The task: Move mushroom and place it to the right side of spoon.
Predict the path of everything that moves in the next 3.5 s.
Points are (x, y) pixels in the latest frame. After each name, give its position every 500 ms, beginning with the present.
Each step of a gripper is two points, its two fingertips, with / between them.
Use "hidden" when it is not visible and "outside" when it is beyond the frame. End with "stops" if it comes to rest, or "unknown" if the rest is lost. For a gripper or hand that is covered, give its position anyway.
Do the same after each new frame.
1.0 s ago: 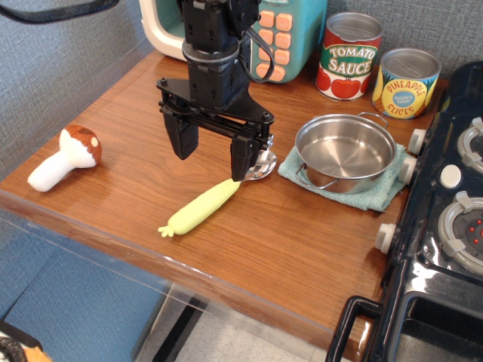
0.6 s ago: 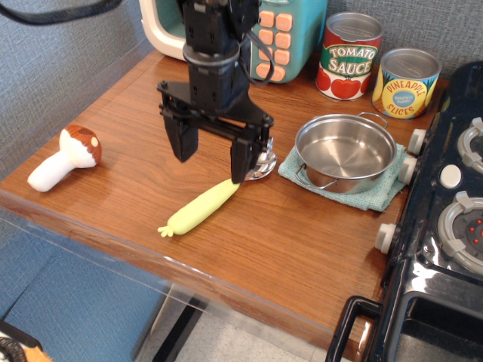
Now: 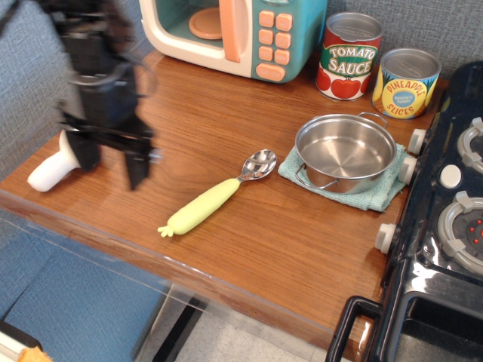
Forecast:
plush mushroom: (67, 157) (65, 156) (52, 149) (85, 117) (175, 145) (248, 205) (270, 211) (261, 233)
black robot gripper: (88, 168)/(136, 188) (12, 170)/(57, 179) (5, 180)/(42, 186) (44, 160)/(64, 164) (131, 197)/(153, 198) (205, 256)/(227, 261) (224, 259)/(251, 266) (208, 226)/(271, 241)

